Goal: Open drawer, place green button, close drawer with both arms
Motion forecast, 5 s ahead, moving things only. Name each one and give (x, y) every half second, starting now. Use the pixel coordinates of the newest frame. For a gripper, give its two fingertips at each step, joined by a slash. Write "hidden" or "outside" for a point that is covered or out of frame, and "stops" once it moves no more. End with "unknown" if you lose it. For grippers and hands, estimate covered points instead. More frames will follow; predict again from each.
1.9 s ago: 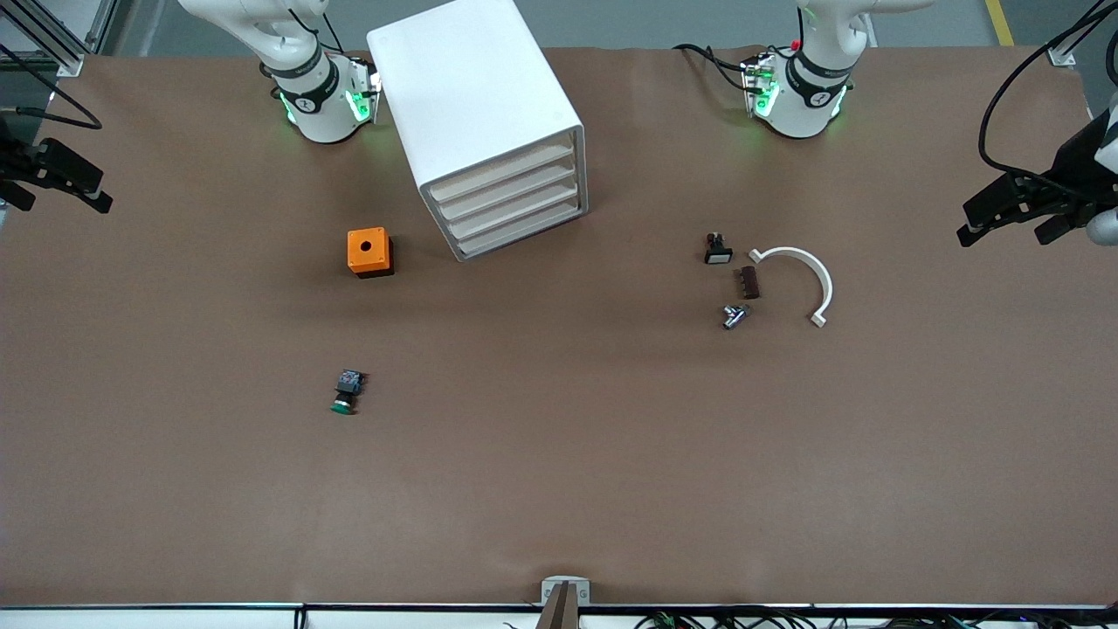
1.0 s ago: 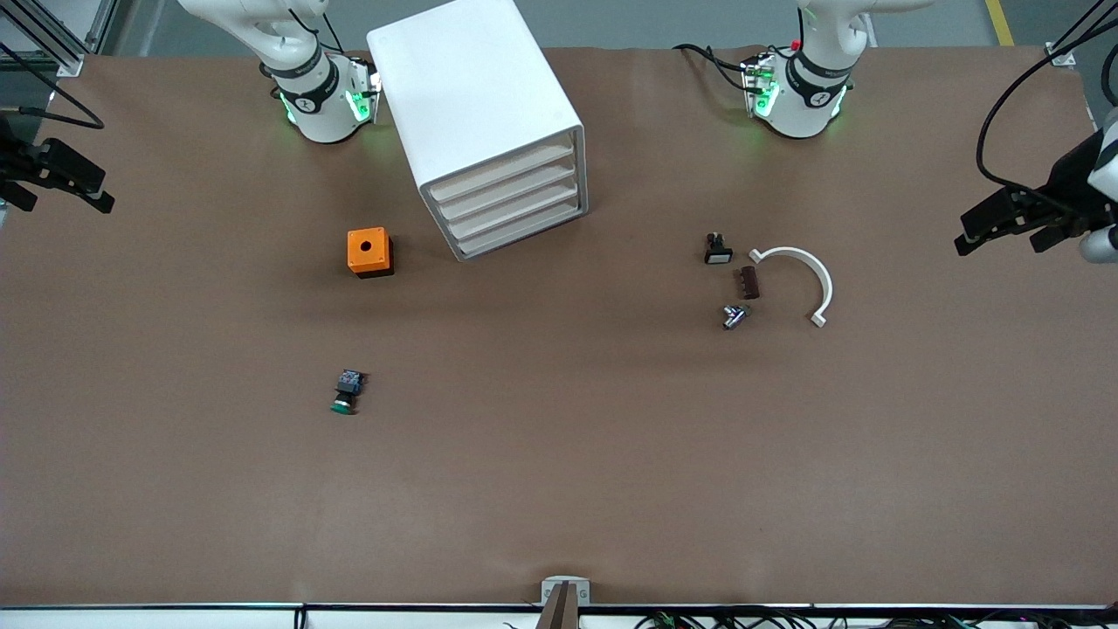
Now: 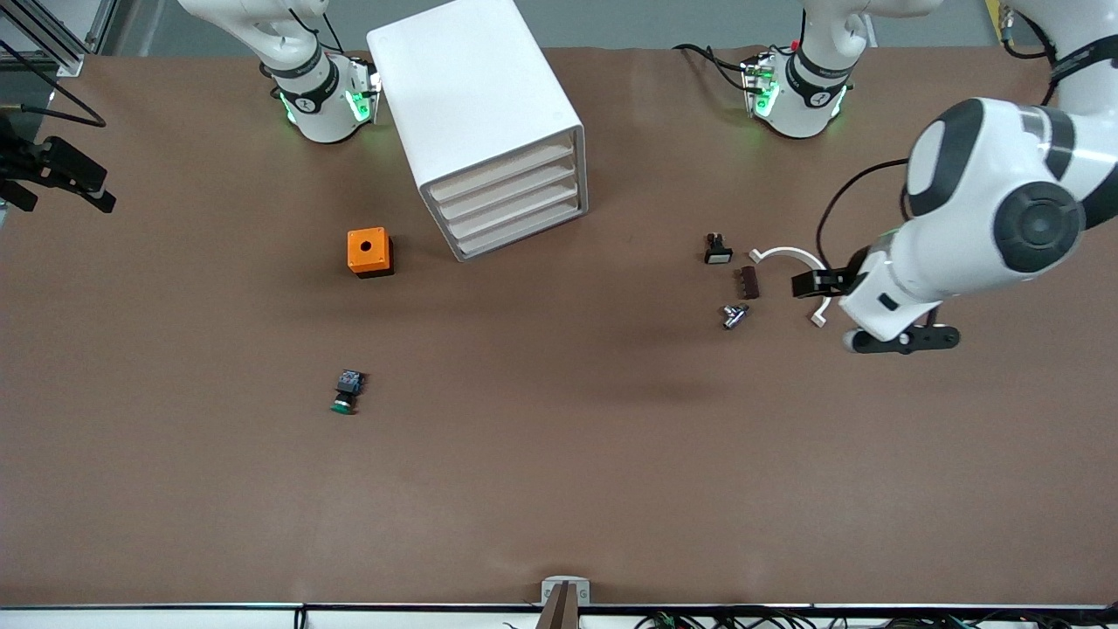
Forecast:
green push button: (348, 391) (348, 391) (348, 391) (348, 391) (348, 391) (348, 391) (348, 391) (348, 391) (348, 391) (346, 391) (330, 371)
white drawer: (505, 194) (505, 194) (505, 194) (505, 194) (505, 194) (505, 194) (505, 194) (505, 194) (505, 194) (510, 205) (521, 226)
robot's left gripper: (798, 291)/(857, 287) (702, 287)/(753, 264) (638, 286)/(670, 245) (598, 273)/(610, 231) (580, 268)/(582, 232) (554, 235)/(554, 212) (545, 221)/(544, 201) (534, 191)/(534, 179) (536, 186)/(536, 182) (544, 201)/(544, 199) (553, 229)/(553, 225)
robot's right gripper: (36, 205)/(109, 206) (44, 210)/(116, 211) (93, 268)/(157, 269) (168, 342)/(225, 346) (248, 378)/(297, 387) (292, 389)/(338, 399) (318, 381)/(361, 392) (326, 381)/(368, 392) (331, 381)/(368, 391) (343, 381)/(362, 386) (322, 358)/(342, 365)

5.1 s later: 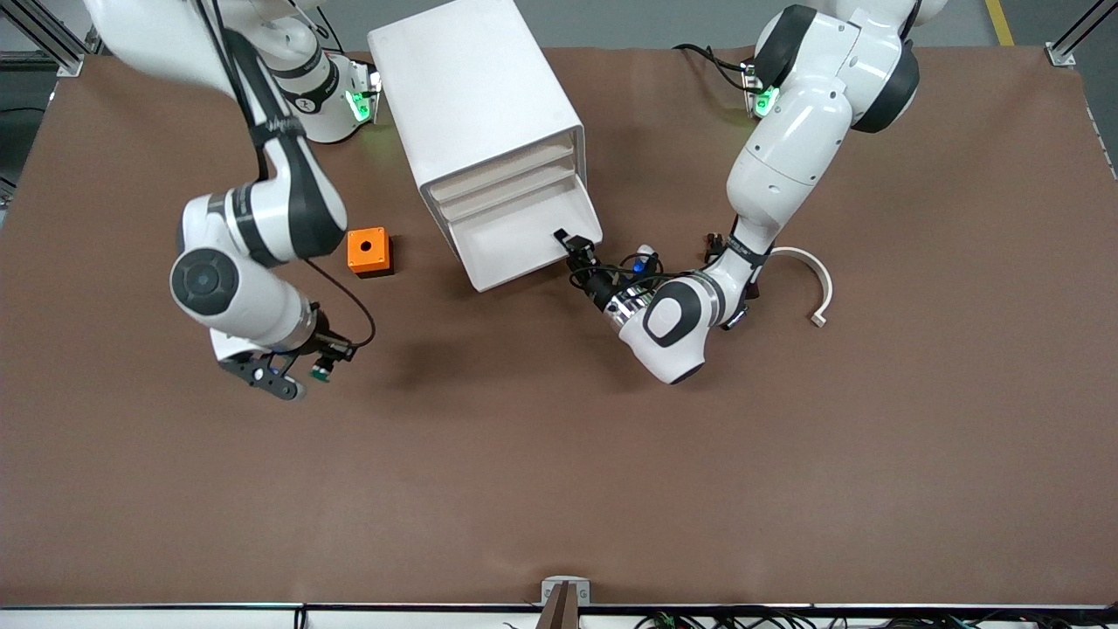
green push button: (325, 363) (425, 301) (495, 265) (527, 245) (546, 235) (548, 234) (548, 234) (548, 234) (548, 234) hidden hidden
robot's left gripper: (556, 235)/(556, 231) (561, 248)/(560, 243) (561, 278)/(565, 250) (571, 320)/(588, 278) (585, 350)/(612, 311) (601, 382)/(633, 347) (603, 390)/(641, 360) (586, 375)/(629, 352) (547, 347)/(593, 329) (531, 318)/(574, 301) (521, 299)/(565, 284)
robot's right gripper: (328, 343)/(348, 352) (432, 280)/(449, 295) (503, 248)/(516, 263) (537, 228)/(548, 244) (553, 222)/(564, 237) (552, 216)/(567, 238) (529, 221)/(556, 259) (414, 253)/(458, 285) (243, 277)/(303, 289) (122, 283)/(187, 282) (94, 279)/(159, 278)

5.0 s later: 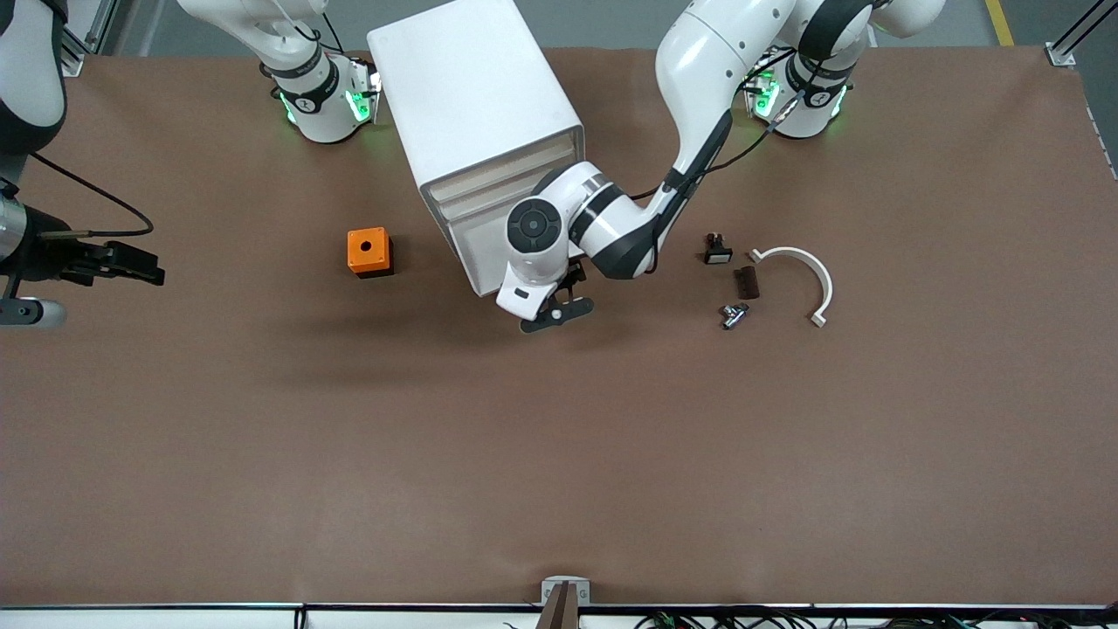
white drawer: (526, 236) (517, 220) (508, 201) stops
robot's left gripper: (522, 300)/(565, 285) (506, 275)/(548, 258) (497, 257)/(536, 237) (490, 243)/(528, 221) (488, 240)/(525, 217) (495, 261)/(533, 237) (545, 309)/(591, 282) (709, 301)/(765, 282) (843, 306)/(905, 295) (899, 300)/(963, 294) (911, 288)/(974, 283)
robot's right gripper: (95, 279)/(160, 278) (80, 279)/(148, 279) (44, 279)/(115, 281) (30, 265)/(104, 266) (41, 248)/(115, 246) (40, 236)/(114, 231) (39, 235)/(113, 230) (41, 236)/(115, 231) (42, 236)/(115, 231) (44, 235)/(117, 230) (39, 225)/(113, 220)

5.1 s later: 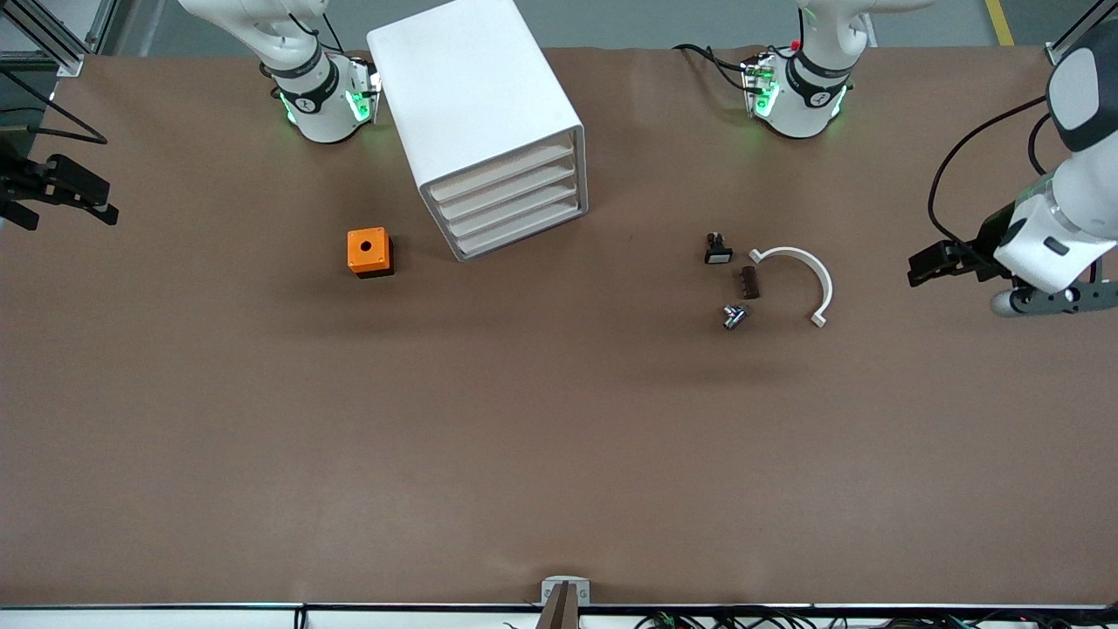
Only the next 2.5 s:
robot's left gripper: (913, 281)/(976, 276) (942, 245)/(1008, 239) (974, 211)/(1047, 205) (964, 222)/(1037, 217) (965, 247)/(1037, 241) (965, 250)/(1038, 245)

